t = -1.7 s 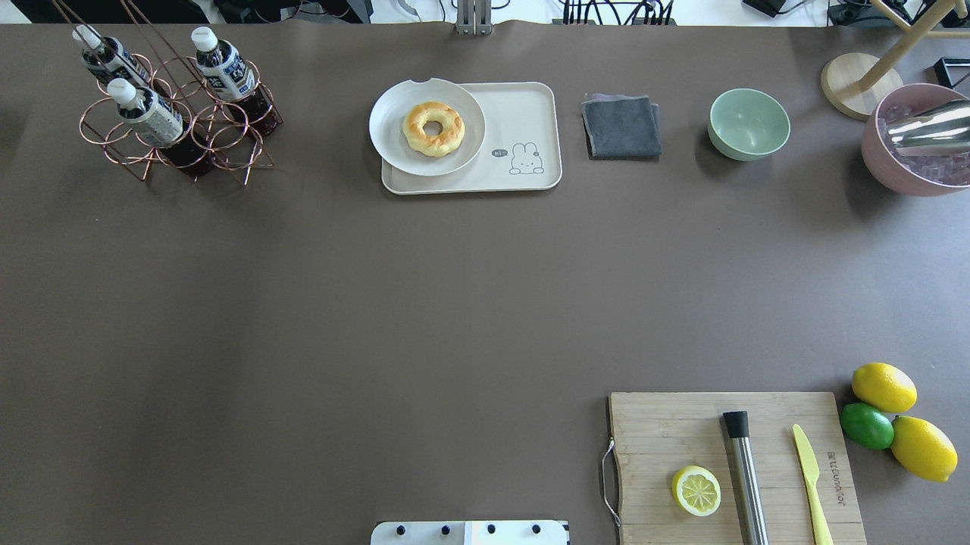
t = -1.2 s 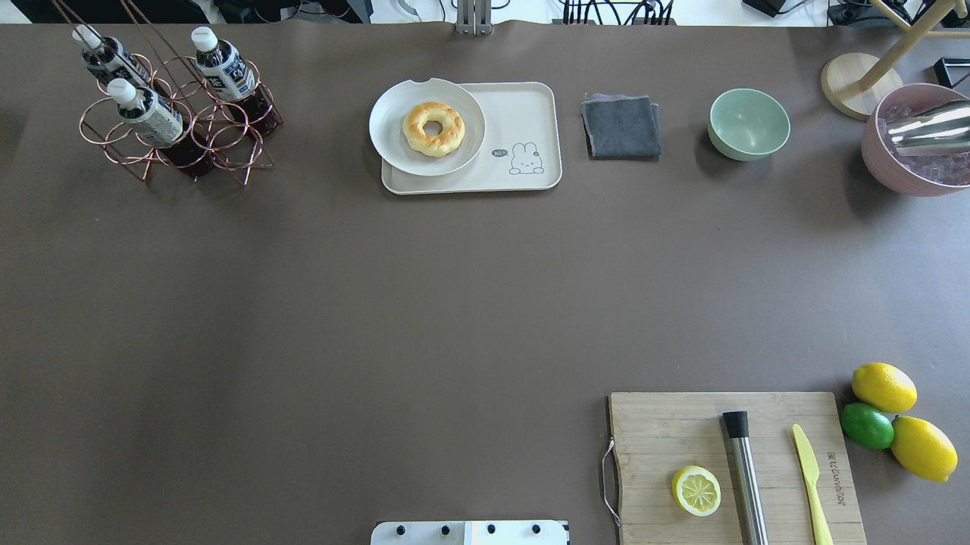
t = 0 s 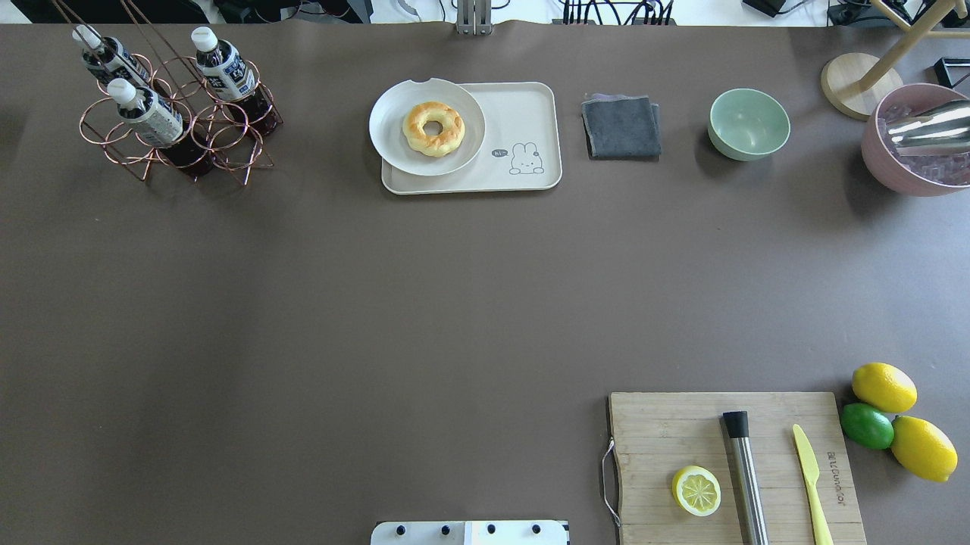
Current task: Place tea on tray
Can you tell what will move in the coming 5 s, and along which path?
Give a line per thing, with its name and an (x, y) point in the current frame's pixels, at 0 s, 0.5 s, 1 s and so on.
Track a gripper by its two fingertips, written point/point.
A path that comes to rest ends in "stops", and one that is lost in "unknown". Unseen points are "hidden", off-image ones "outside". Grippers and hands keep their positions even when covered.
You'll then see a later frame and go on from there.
robot's left gripper: outside outside outside outside outside outside outside (26, 112)/(79, 126) (89, 98)/(158, 109) (85, 102)/(153, 115) (62, 92)/(129, 107)

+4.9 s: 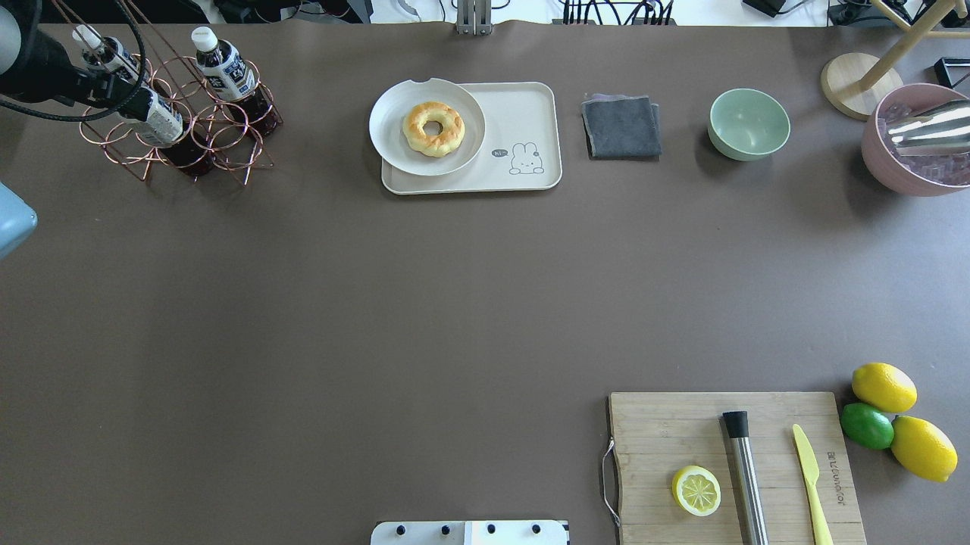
tea bottle with white cap: (164, 132) (164, 132) (164, 132) (164, 132) (158, 126) (143, 106) (120, 79) (92, 65) (189, 165) (348, 239) (427, 261)
robot's left gripper: (64, 93)/(131, 109) (74, 88)/(137, 100) (90, 87)/(145, 96) (100, 85)/(150, 94) (119, 87)/(142, 92) (98, 66)/(120, 68) (53, 17)/(78, 18) outside/(39, 1) (139, 126)/(172, 126) (311, 204)/(343, 202) (428, 225)/(458, 222)

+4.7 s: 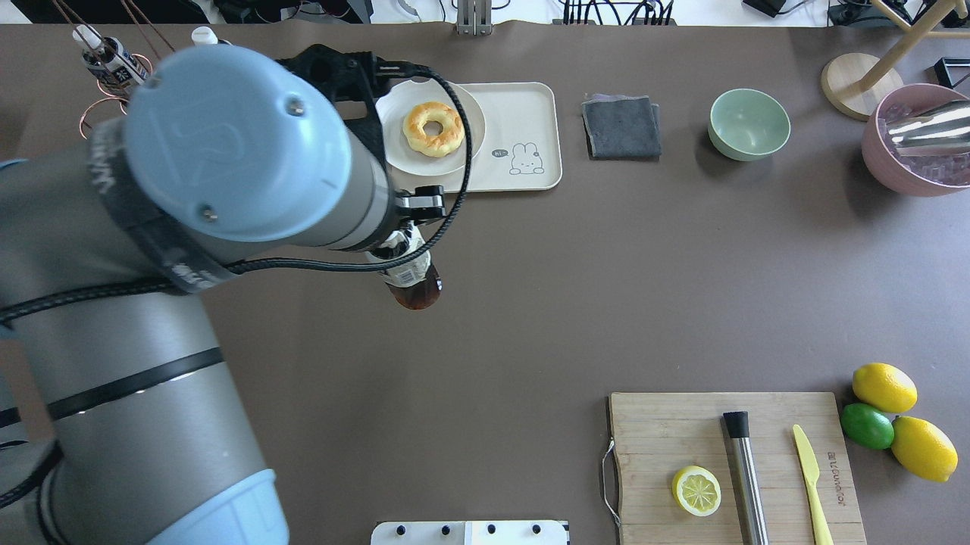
tea bottle with white cap: (405, 260) (439, 262) (470, 259) (478, 266) (482, 280) (475, 294) stops
robot's left gripper: (362, 219)/(393, 216) (445, 223)/(474, 221) (462, 232)/(488, 231) (466, 243)/(492, 242) (465, 255)/(490, 255) (462, 258)/(490, 258) (437, 237)/(509, 241) (323, 165)/(397, 176) (197, 117)/(270, 126) (2, 108)/(81, 120) outside
robot's right gripper: outside outside outside outside outside outside outside outside outside (942, 123)/outside (789, 127)/(856, 131)

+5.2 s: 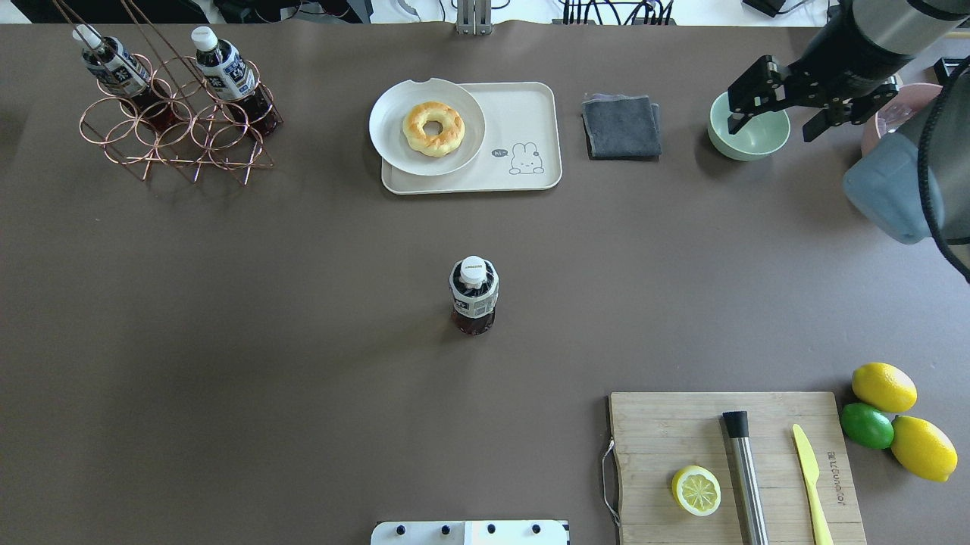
robot's right gripper: (732, 129)/(802, 136) (595, 151)/(672, 157) (522, 211)/(600, 209) (459, 265)/(537, 257) (439, 265)/(511, 257) (442, 266)/(508, 259) (442, 266)/(501, 259) (442, 266)/(500, 260) (448, 271)/(498, 268) (455, 276)/(488, 274) (465, 255)/(490, 254)

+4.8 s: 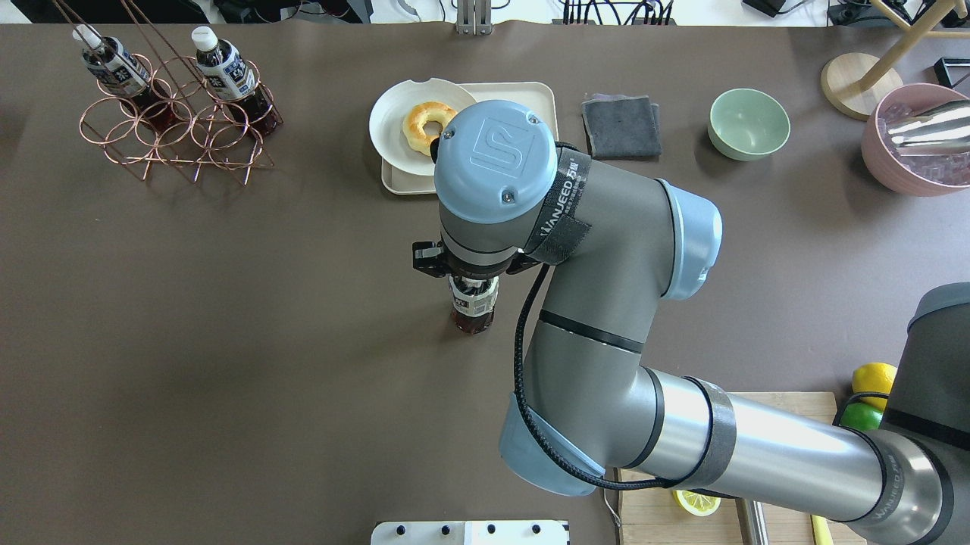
tea bottle with white cap: (473, 294) (479, 268) (524, 159) (535, 104) (535, 93) (537, 96) (539, 100) stops
robot's right gripper: (462, 268)/(487, 267) (478, 216)/(504, 216) (521, 124)/(546, 124) (527, 64)/(550, 63) (529, 63)/(550, 62) (530, 67)/(551, 66) (530, 70)/(552, 69) (510, 72)/(568, 69) (504, 48)/(567, 48) (549, 47)/(621, 45) (786, 86)/(856, 65)

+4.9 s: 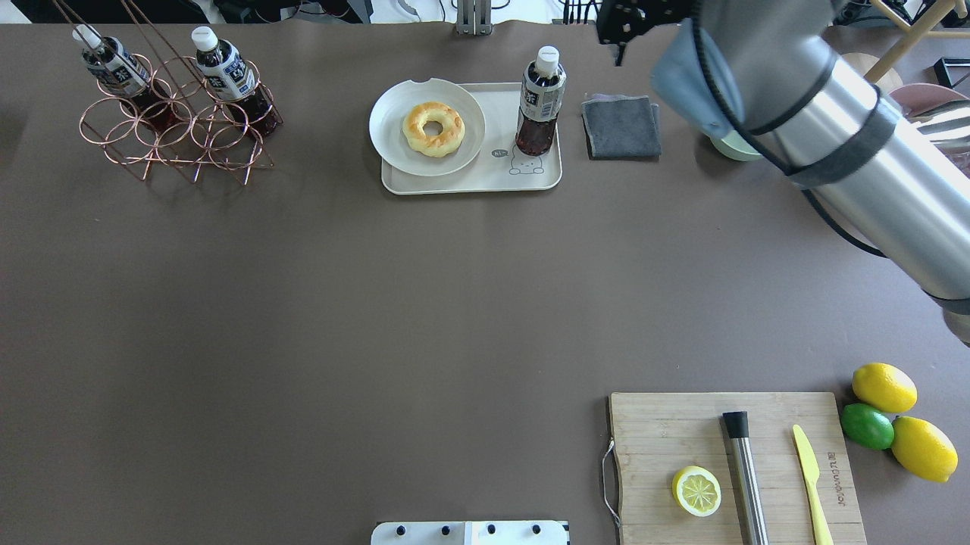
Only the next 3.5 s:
robot's right gripper: (751, 81)/(821, 62) outside outside outside stops

